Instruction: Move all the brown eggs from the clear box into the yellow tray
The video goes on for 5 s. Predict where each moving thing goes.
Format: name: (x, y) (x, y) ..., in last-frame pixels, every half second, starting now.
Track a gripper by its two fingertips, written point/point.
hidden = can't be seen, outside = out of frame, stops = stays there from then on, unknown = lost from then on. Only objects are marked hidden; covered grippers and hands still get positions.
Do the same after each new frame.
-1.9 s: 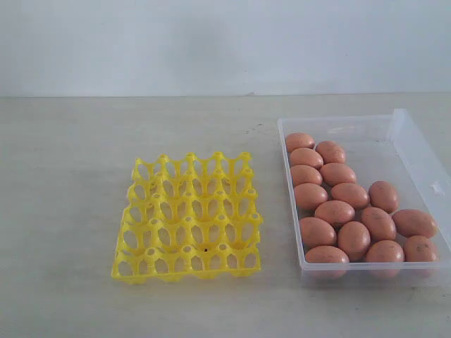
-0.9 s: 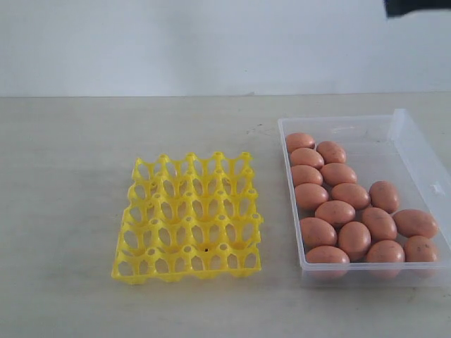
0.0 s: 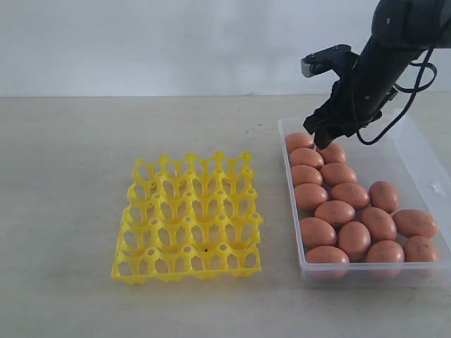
brown egg: (330, 153) (333, 154) (335, 145) (320, 95) (242, 55) (185, 52) (183, 67) (217, 69) (237, 46) hidden hidden
robot's right gripper: (318, 146)/(342, 135) (317, 159)/(340, 148) (319, 159)/(338, 151) (309, 90)/(330, 82) (229, 52)/(244, 45) (167, 68)/(182, 60) (141, 63)/(149, 56) (229, 62)/(248, 50) (233, 49)/(244, 26) (234, 33)/(236, 4) (220, 19)/(245, 12)

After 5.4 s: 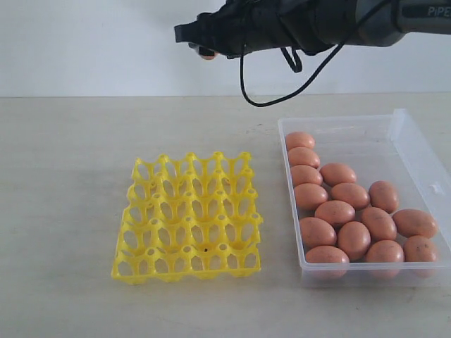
brown egg: (207, 47) hidden hidden hidden (173, 58) (146, 126) (135, 135) (143, 152) (143, 161) (145, 162) hidden
robot's right gripper: (193, 40)/(216, 39) (155, 92)/(163, 70) (263, 80)/(271, 56) outside (159, 65)/(180, 53) (129, 135)/(149, 125) (124, 140)/(144, 129) (131, 158)/(150, 146) (132, 168)/(150, 155) (132, 172)/(157, 155) (132, 171)/(158, 153)

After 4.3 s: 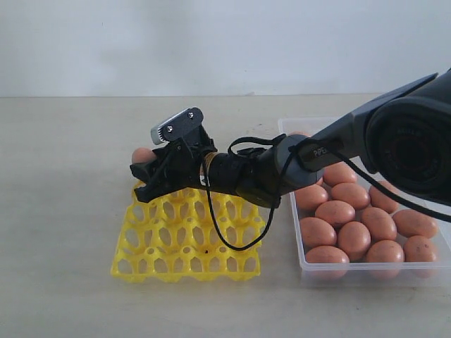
robot's right gripper: (134, 170)/(154, 157) (132, 172)/(158, 153) (129, 162)/(156, 143) (124, 140)/(152, 122) (147, 102)/(153, 99) (250, 128)/(250, 128) (340, 158)/(370, 138) (324, 182)/(350, 162) (328, 174)/(356, 157) (322, 171)/(346, 157) (330, 183)/(351, 170)

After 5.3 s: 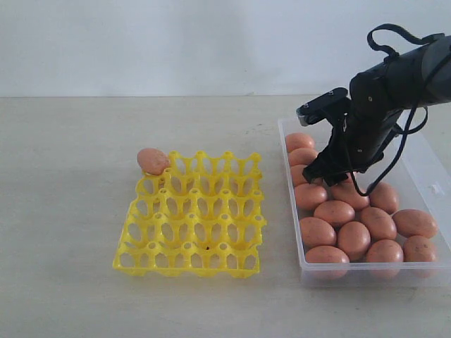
brown egg: (340, 173) (329, 105) (304, 57) (219, 89) (180, 120) (185, 130) (187, 135) (182, 150) (180, 156) (184, 155) (187, 158)
robot's right gripper: (329, 182)/(350, 170) (323, 148)/(346, 138) (305, 59)/(331, 59) (209, 86)/(229, 78) (167, 130)/(185, 118) (173, 141)/(191, 131) (176, 143)/(195, 134) (170, 162)/(188, 152) (170, 165)/(191, 154) (169, 165)/(191, 153) (161, 138)/(189, 122)

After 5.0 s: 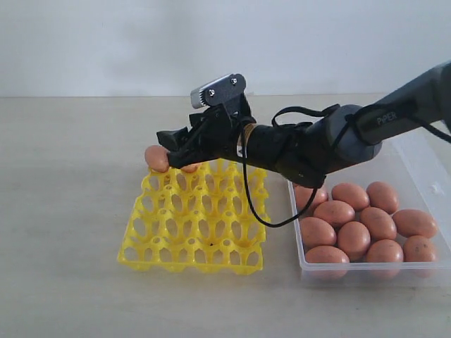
brown egg: (350, 196) (350, 196) (350, 196) (350, 196) (350, 197) (351, 198) (351, 200) (337, 162) (308, 120) (264, 95) (228, 111)
robot's right gripper: (161, 138)/(189, 122) (159, 100)/(174, 91) (304, 118)/(304, 117) (356, 191)/(381, 173) (352, 195)/(378, 177) (331, 200)/(355, 183) (333, 207)/(355, 193) (321, 160)/(345, 148) (289, 107)/(313, 99) (248, 66)/(272, 65) (207, 110)/(227, 105)

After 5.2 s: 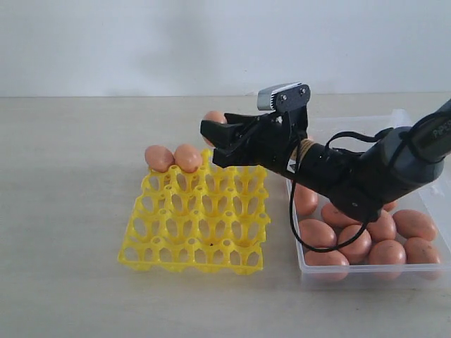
brown egg: (215, 128) (216, 143) (218, 146) (219, 149) (219, 149) (219, 150) (218, 154) (215, 158) stops
robot's right gripper: (205, 126)/(223, 120) (206, 143)/(224, 136) (209, 146)/(227, 139) (210, 149)/(228, 141) (210, 149)/(228, 142) (209, 151)/(227, 143) (209, 155)/(227, 147) (202, 158)/(224, 146) (196, 126)/(219, 114) (357, 153)/(373, 144) (310, 164)/(335, 148)

